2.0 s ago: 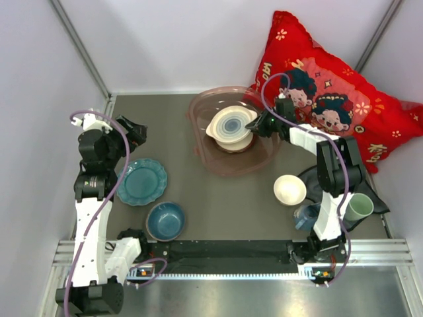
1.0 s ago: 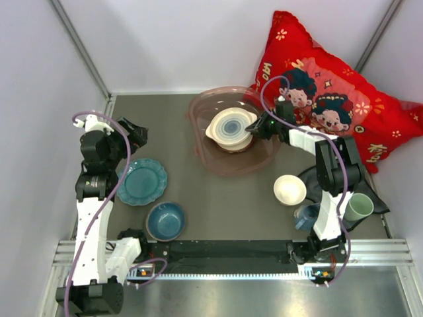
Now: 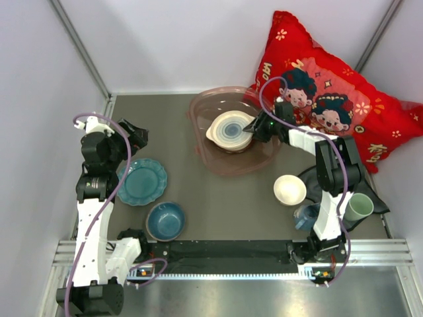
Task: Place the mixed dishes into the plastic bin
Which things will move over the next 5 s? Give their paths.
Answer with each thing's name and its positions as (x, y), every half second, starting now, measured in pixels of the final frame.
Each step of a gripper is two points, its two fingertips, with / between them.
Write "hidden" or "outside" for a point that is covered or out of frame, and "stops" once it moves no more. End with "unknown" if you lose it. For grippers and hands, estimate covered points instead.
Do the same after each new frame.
robot's right gripper: (244, 130)/(250, 135) (242, 126)/(252, 134) (243, 127)/(254, 135) (244, 129)/(256, 136) (249, 115)/(263, 119) (214, 131)/(225, 132) (177, 156)/(186, 156) (158, 168)/(168, 169) (156, 174)/(167, 175) (155, 180)/(167, 180) (157, 182)/(170, 183)

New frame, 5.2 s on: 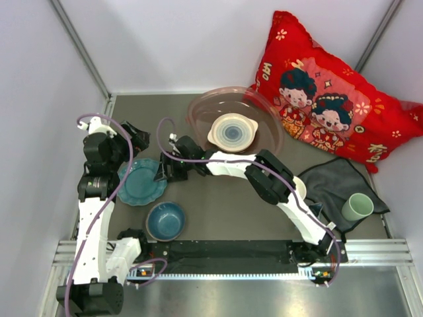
teal scalloped plate: (141, 182) (140, 183) (138, 183) (137, 183) (143, 176) (156, 163) (162, 157) (165, 154) (170, 150) (175, 146) (178, 143)
robot's left gripper: (130, 145)/(148, 133) (130, 145)/(148, 133) (130, 145)/(148, 133) (129, 145)/(147, 133) (129, 146)/(147, 134) (129, 145)/(147, 134) (137, 163)/(153, 150) (141, 170)/(154, 156) (145, 175)/(157, 162) (154, 174)/(163, 161) (161, 165)/(165, 154)
robot's right gripper: (154, 181)/(167, 182) (152, 181)/(162, 182) (157, 184)/(158, 184) (156, 180)/(156, 180) (160, 172)/(160, 172) (175, 151)/(175, 151) (177, 148)/(178, 148) (180, 145)/(180, 146) (185, 140)/(185, 140) (192, 137)/(192, 137) (195, 136)/(196, 136)

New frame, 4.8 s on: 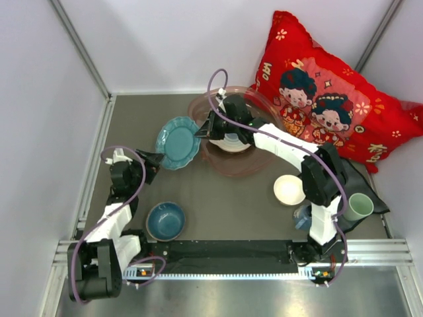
teal scalloped plate: (178, 143) (176, 142) (175, 141) (177, 140) (179, 138) (182, 140) (188, 139) (212, 125) (228, 123) (235, 124) (233, 125)
robot's left gripper: (158, 167)/(164, 154) (163, 161)/(165, 151) (163, 148)/(163, 148) (164, 148)/(163, 146) (165, 142)/(164, 141) (167, 144)/(167, 142) (168, 147)/(166, 135) (167, 146)/(166, 135) (168, 148)/(168, 137) stops
robot's right gripper: (195, 135)/(196, 135) (194, 138)/(195, 138) (195, 137)/(195, 137) (193, 135)/(196, 136) (189, 131)/(195, 134) (192, 133)/(194, 134) (197, 136)/(198, 137) (231, 114)/(233, 115) (248, 113)/(250, 114) (246, 124)/(247, 125) (244, 125)/(245, 126)

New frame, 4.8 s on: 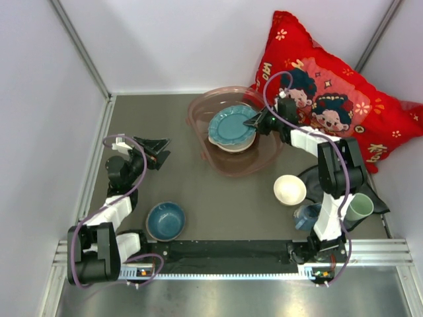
robot's right gripper: (244, 123)/(245, 125) (243, 125)/(245, 127) (242, 125)/(243, 126) (240, 122)/(241, 123) (237, 126)/(239, 128) (233, 127)/(241, 134) (236, 126)/(247, 132) (240, 126)/(252, 131) (243, 128)/(257, 133) (252, 120)/(267, 124) (226, 150)/(243, 148)

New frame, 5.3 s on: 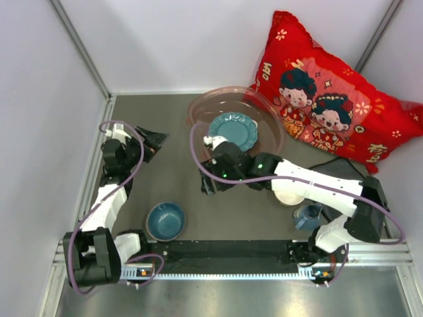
dark blue bowl: (165, 221) (165, 221) (165, 221) (166, 222) (179, 218) (206, 157) (225, 119) (231, 123) (230, 126) stops
robot's right gripper: (203, 189)/(218, 182) (182, 219)/(196, 211) (177, 216)/(188, 210) (181, 216)/(185, 214) (193, 213)/(193, 212) (222, 155)/(222, 154) (242, 118)/(242, 118) (247, 124)/(248, 124) (245, 126)/(246, 126) stops

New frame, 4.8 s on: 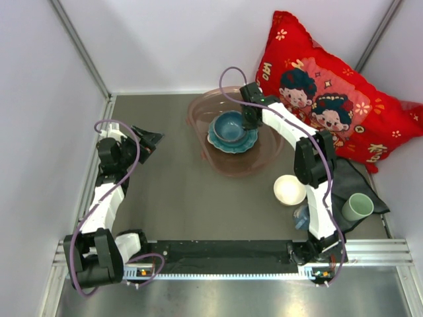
small white bowl: (290, 190) (290, 190) (290, 190) (290, 190) (290, 190) (290, 190) (290, 190) (292, 185) (290, 171) (268, 129) (254, 104)
robot's right gripper: (246, 129)/(247, 129) (241, 125)/(248, 125) (245, 115)/(259, 116) (269, 150)/(285, 151) (270, 183)/(285, 185) (269, 190)/(282, 192) (271, 191)/(276, 192) (275, 190)/(278, 190) (281, 170)/(282, 170) (254, 106)/(255, 106) (237, 116)/(238, 116)

